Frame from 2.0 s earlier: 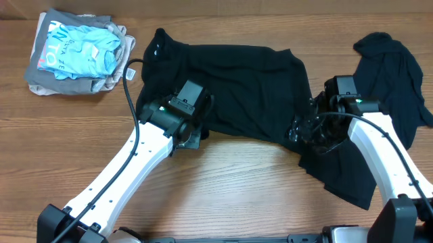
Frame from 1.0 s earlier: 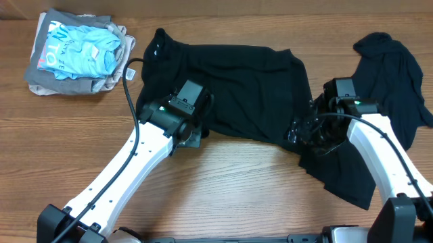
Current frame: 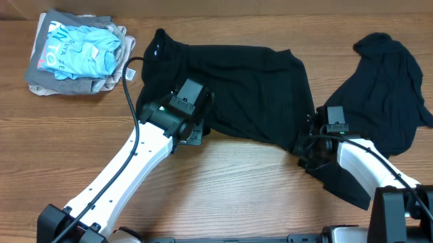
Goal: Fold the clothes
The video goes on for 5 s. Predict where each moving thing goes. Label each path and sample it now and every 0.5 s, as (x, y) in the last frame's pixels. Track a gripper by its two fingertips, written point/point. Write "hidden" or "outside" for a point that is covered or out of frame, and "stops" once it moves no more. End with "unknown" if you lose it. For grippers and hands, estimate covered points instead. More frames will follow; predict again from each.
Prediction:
black t-shirt: (225, 90) (235, 99) (245, 109) (226, 108) (226, 104) (230, 99) (234, 95) (237, 106) (237, 116) stops
robot's left gripper: (183, 131)/(183, 132) (168, 132)/(168, 132) (135, 115)/(135, 115) (55, 61)/(56, 61) (98, 9)/(99, 9) outside (142, 86)/(142, 86) (162, 131)/(162, 131) (175, 163)/(175, 163) (172, 141)/(172, 141) (164, 126)/(168, 126)
robot's right gripper: (290, 149)/(297, 151) (330, 123)/(330, 123) (348, 107)/(348, 107) (402, 83)/(402, 83) (385, 29)/(385, 29) (371, 20)/(372, 21) (346, 78)/(346, 78) (340, 134)/(340, 134) (329, 147)/(329, 147) (330, 130)/(330, 130) (324, 127)/(324, 127)

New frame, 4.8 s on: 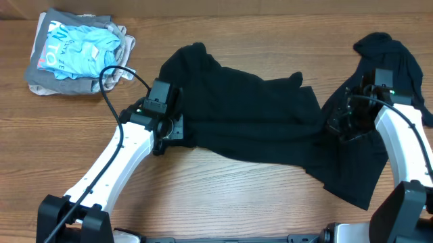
robot's left gripper: (168, 128)/(169, 128) (151, 123)/(176, 123) (127, 91)/(164, 89) (128, 69)/(168, 71) (144, 44)/(181, 48) (158, 30)/(191, 34) (169, 44)/(195, 46) (184, 53)/(184, 53) (177, 35)/(177, 35) (180, 43)/(180, 43) (166, 42)/(166, 42)
robot's right gripper: (325, 128)/(325, 128) (316, 126)/(327, 132) (318, 110)/(333, 119) (320, 97)/(339, 106) (325, 74)/(349, 84) (291, 69)/(314, 76) (289, 71)/(311, 78) (289, 71)/(311, 77) (289, 68)/(308, 75) (294, 77)/(302, 81) (315, 69)/(315, 69)

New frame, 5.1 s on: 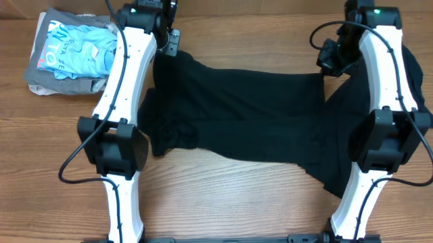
black t-shirt: (235, 111) (239, 123) (235, 131) (233, 132) (232, 130) (234, 129) (240, 127) (242, 126) (228, 126) stops
robot's left gripper: (162, 48)/(162, 48) (165, 82)/(165, 82) (172, 108)/(172, 108) (164, 127)/(179, 131) (133, 108)/(164, 112) (129, 82)/(162, 86) (125, 71)/(160, 76) (119, 59)/(156, 63) (119, 57)/(156, 61) stops
robot's right gripper: (323, 74)/(323, 74) (331, 84)/(331, 84) (318, 120)/(318, 120) (309, 127)/(323, 133) (307, 131)/(326, 138) (303, 130)/(318, 136) (321, 128)/(321, 128) (321, 110)/(322, 110) (261, 109)/(261, 109) (269, 108)/(289, 113) (291, 128)/(302, 131)

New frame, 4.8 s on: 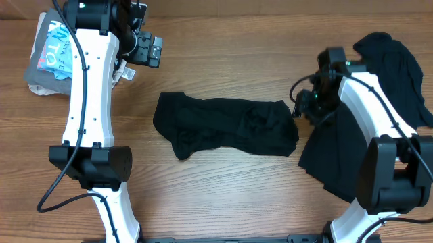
black t-shirt: (225, 126) (225, 126) (225, 126) (220, 125) (220, 125) (221, 126) (221, 126) (221, 126) (221, 126) (204, 120) (189, 114)
robot's left gripper: (119, 56)/(156, 60) (119, 55)/(156, 60) (119, 55)/(156, 60) (119, 55)/(156, 59) (119, 55)/(156, 60) (121, 55)/(158, 59) (136, 69)/(171, 72) (140, 114)/(169, 112) (157, 124)/(169, 122) (149, 106)/(149, 106) (135, 90)/(135, 90)
robot's right gripper: (293, 118)/(309, 123) (293, 127)/(296, 128) (288, 129)/(291, 130) (265, 114)/(265, 114) (231, 127)/(249, 127) (248, 113)/(265, 115) (242, 115)/(261, 118) (233, 115)/(252, 117) (235, 116)/(255, 118) (243, 118)/(251, 119) (238, 116)/(238, 116)

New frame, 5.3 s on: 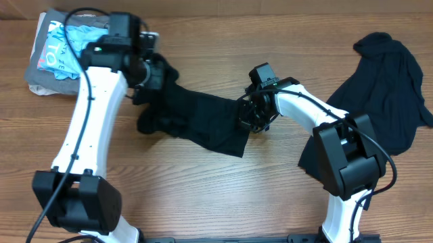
black t-shirt: (191, 113) (214, 122) (215, 122) (215, 122) (215, 122) (216, 123) (216, 123) (216, 124) (216, 124) (211, 118) (190, 103)
robot's left gripper: (153, 80)/(153, 80) (218, 96)/(218, 96) (231, 107)/(247, 117) (207, 62)/(241, 75) (164, 55)/(201, 61) (163, 59)/(199, 66) (162, 65)/(198, 72) (205, 75)/(238, 91) (237, 123)/(262, 143) (225, 121)/(248, 140) (202, 110)/(203, 110)
robot's right gripper: (237, 127)/(237, 127) (244, 114)/(244, 114) (313, 52)/(316, 56) (305, 71)/(315, 79) (227, 115)/(248, 112) (242, 133)/(242, 133) (242, 134)/(254, 137) (330, 69)/(353, 89) (342, 75)/(365, 95) stops

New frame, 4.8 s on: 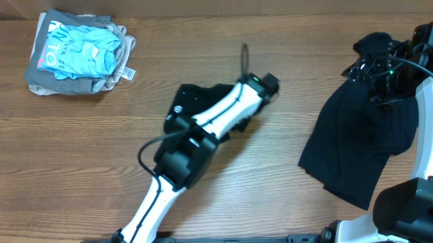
black t-shirt: (206, 113) (166, 88) (143, 35) (98, 40) (52, 45) (57, 53) (61, 50) (65, 49) stops
robot's left gripper: (216, 118)/(222, 122) (177, 89)/(179, 89) (134, 21)/(136, 21) outside (34, 22)/(36, 23) (103, 32)/(132, 46) (65, 5)/(101, 9) (65, 47)/(93, 44) (71, 42)/(100, 40) (38, 21)/(81, 18) (57, 46)/(97, 39)
robot's right gripper: (342, 75)/(366, 96) (343, 75)/(367, 96) (344, 76)/(370, 97) (343, 79)/(369, 101) (343, 80)/(369, 102) (343, 79)/(369, 101) (344, 79)/(369, 100) (344, 79)/(370, 100) (343, 80)/(369, 102) (352, 65)/(382, 84) (365, 87)/(403, 105)

